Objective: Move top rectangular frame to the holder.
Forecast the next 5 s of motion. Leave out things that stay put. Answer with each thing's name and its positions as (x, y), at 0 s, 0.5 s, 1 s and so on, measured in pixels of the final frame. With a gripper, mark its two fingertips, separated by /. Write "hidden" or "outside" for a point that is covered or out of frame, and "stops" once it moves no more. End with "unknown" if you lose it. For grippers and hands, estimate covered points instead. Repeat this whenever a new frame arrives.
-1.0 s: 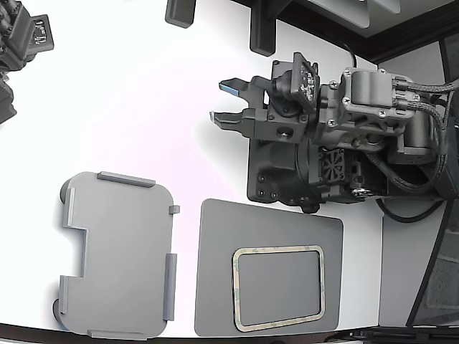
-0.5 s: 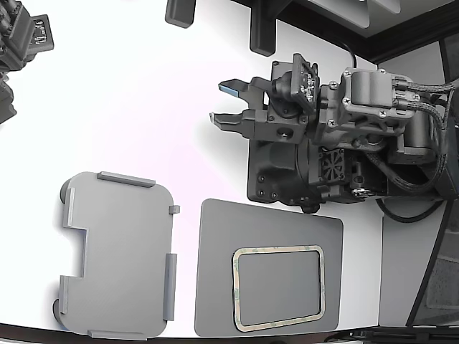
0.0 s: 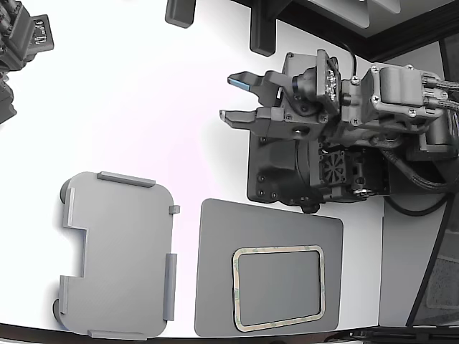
rectangular frame with patterned tape: (279, 287) (279, 287) (279, 287) (279, 287) (279, 287) (279, 287) (279, 287) (281, 290) (280, 309) (239, 333) (162, 288)
right gripper: (228, 80)/(221, 115) (228, 150)/(224, 188) (254, 215)/(251, 249) (266, 241)/(266, 271) (264, 242)/(264, 268) (263, 242)/(263, 266) (263, 244)/(263, 258) (265, 250)/(265, 255) (269, 264)/(268, 270) (247, 278)/(246, 284) (194, 247)/(193, 253)

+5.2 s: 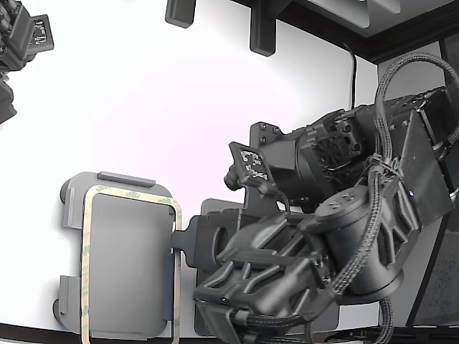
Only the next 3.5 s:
rectangular frame with patterned tape: (131, 270) (126, 259) (122, 256) stops
right gripper: (172, 234)/(171, 241) (167, 226)/(166, 233) (163, 224)/(161, 231) (175, 181)/(169, 192) (192, 129)/(179, 144) (209, 76)/(189, 96) (224, 68)/(213, 100) (222, 81)/(212, 112)

